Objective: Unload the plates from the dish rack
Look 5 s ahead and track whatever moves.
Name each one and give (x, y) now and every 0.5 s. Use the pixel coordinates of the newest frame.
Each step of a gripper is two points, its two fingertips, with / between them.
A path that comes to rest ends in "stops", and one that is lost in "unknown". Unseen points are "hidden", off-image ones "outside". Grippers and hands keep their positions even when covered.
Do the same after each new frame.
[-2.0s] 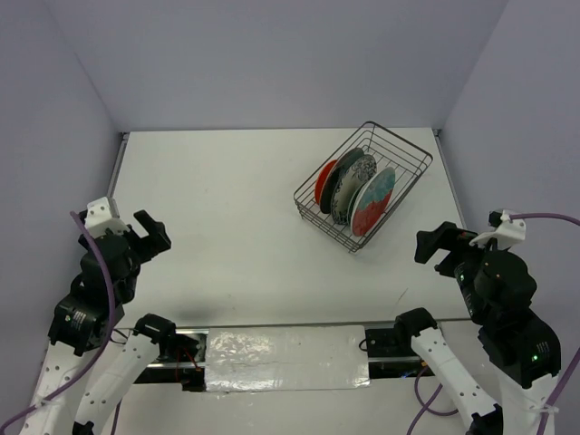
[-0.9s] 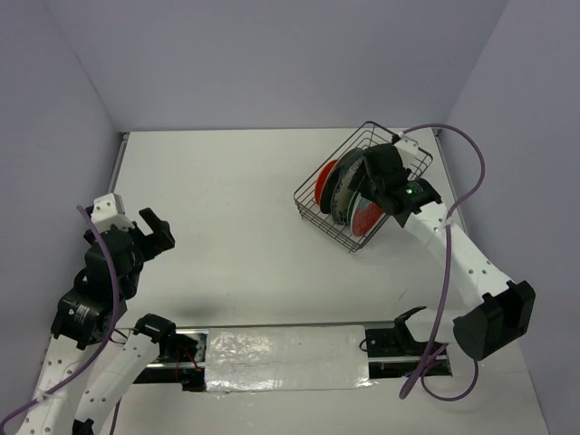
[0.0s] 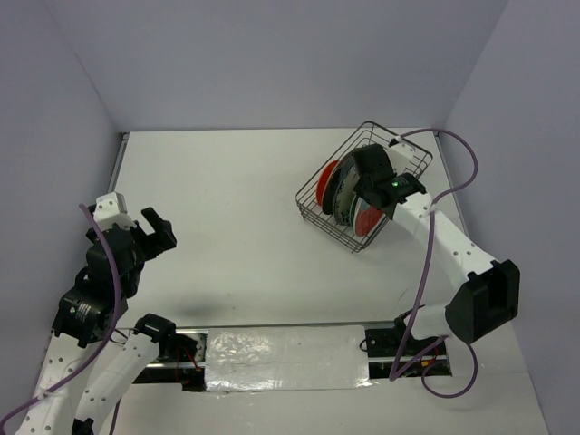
red and teal flower plate: (373, 201) (375, 197) (375, 166) (284, 165) (234, 195) stops
robot's left gripper: (133, 234)/(167, 222) (133, 234)/(167, 222) (133, 234)/(167, 222) (118, 241)/(152, 225) (87, 263)/(115, 237) (89, 261)/(118, 235) (91, 260)/(120, 235) (95, 256)/(125, 233) (126, 239)/(160, 223) stops
robot's right gripper: (367, 188)/(367, 188) (370, 182)/(370, 183) (372, 148)/(372, 148) (232, 179)/(232, 178) (221, 214)/(221, 213) (219, 219)/(219, 218) (222, 228)/(229, 202) (275, 129)/(307, 123) (359, 151)/(377, 160) (353, 159)/(367, 168) (350, 169)/(359, 174)

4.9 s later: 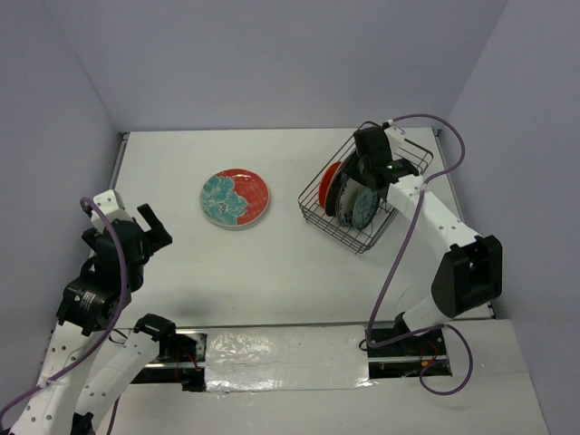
white plate with dark floral rim: (357, 190) (360, 190) (361, 190) (362, 184) (361, 158) (317, 135) (222, 160) (231, 193) (234, 195) stops
robot's left gripper: (124, 238)/(159, 223) (124, 238)/(159, 223) (125, 238)/(159, 223) (124, 238)/(159, 223) (124, 238)/(158, 223) (123, 238)/(157, 223) (104, 252)/(137, 230) stops
robot's right gripper: (350, 168)/(360, 175) (358, 172)/(360, 173) (360, 173)/(361, 174) (362, 167)/(363, 167) (369, 134)/(370, 135) (318, 117)/(319, 117) (209, 173)/(210, 172) (216, 205)/(216, 205) (214, 206)/(215, 205) (217, 223)/(222, 209) (220, 223)/(230, 205)

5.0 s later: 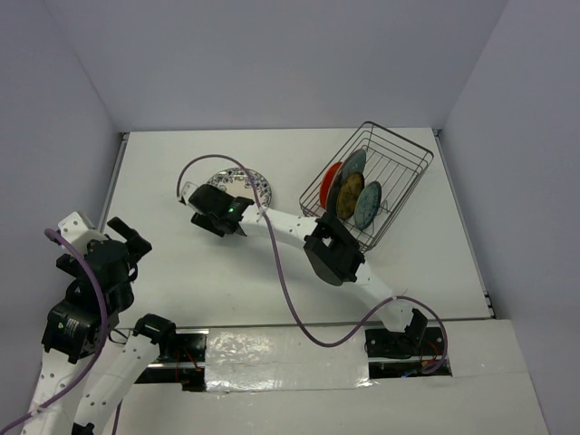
large dark teal plate: (346, 183) (346, 183) (346, 183) (346, 183) (346, 183) (347, 183) (347, 184) (345, 183) (345, 171) (329, 141) hidden
robot's right gripper: (220, 223)/(230, 205) (217, 230)/(232, 206) (293, 130)/(326, 128) (342, 146)/(366, 161) (334, 157)/(352, 171) (343, 165)/(344, 166) (346, 167)/(346, 168) (345, 167)/(346, 167) (346, 155)/(347, 156) (345, 122)/(346, 123) (227, 156)/(228, 156)

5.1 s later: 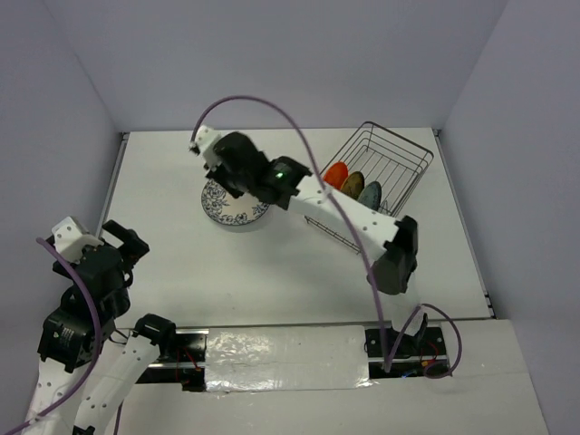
robot's left gripper: (99, 254)/(131, 231) (99, 254)/(131, 231) (99, 254)/(131, 231) (100, 254)/(131, 231) (100, 254)/(132, 231) (100, 254)/(132, 231) (100, 254)/(132, 231) (101, 253)/(133, 231) (105, 250)/(137, 228) (116, 244)/(150, 225) (118, 242)/(152, 225)
robot's right gripper: (226, 178)/(227, 177) (219, 196)/(219, 195) (223, 214)/(223, 214) (223, 216)/(224, 213) (217, 215)/(218, 208) (215, 215)/(221, 199) (196, 220)/(213, 194) (257, 152)/(288, 148) (375, 174)/(394, 186) (361, 189)/(376, 198) (364, 197)/(368, 200)

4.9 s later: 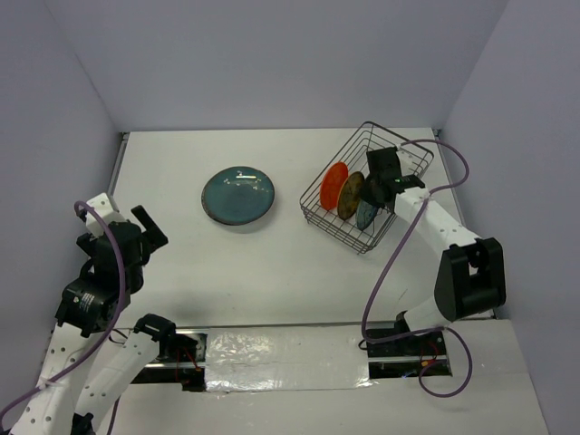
small blue-green patterned plate: (369, 206) (371, 198) (372, 179) hidden (274, 264) (261, 267) stops
robot's left gripper: (118, 242)/(152, 225) (118, 242)/(152, 225) (119, 242)/(153, 225) (112, 246)/(145, 226) (106, 250)/(139, 229) (105, 251)/(137, 229) (112, 245)/(146, 226) (126, 240)/(160, 225) stops
robot's right gripper: (363, 195)/(368, 199) (368, 197)/(369, 198) (370, 173)/(371, 173) (285, 220)/(286, 219) (269, 274)/(269, 273) (247, 295)/(253, 276) (254, 219)/(284, 208) (343, 169)/(368, 186) (341, 185)/(358, 195) (348, 188)/(349, 189) (348, 189)/(349, 189)

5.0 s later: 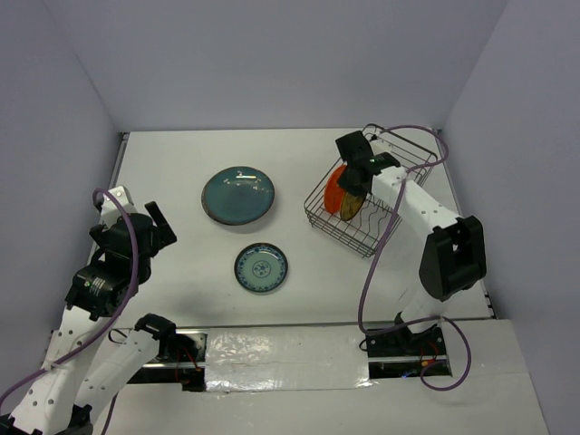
small yellow patterned plate: (353, 198) (357, 179) hidden hidden (263, 262) stops
robot's left gripper: (128, 239)/(163, 224) (128, 239)/(163, 224) (121, 242)/(156, 225) (100, 256)/(131, 232) (100, 257)/(131, 232) (101, 256)/(132, 232) (103, 254)/(135, 231) (112, 248)/(144, 227) stops
robot's right gripper: (348, 188)/(349, 189) (351, 166)/(352, 166) (274, 166)/(275, 166) (251, 264)/(251, 264) (251, 279)/(253, 276) (242, 292)/(255, 264) (294, 181)/(325, 184) (327, 162)/(347, 175) (327, 167)/(340, 175) (333, 173)/(339, 176) (336, 178)/(337, 178)

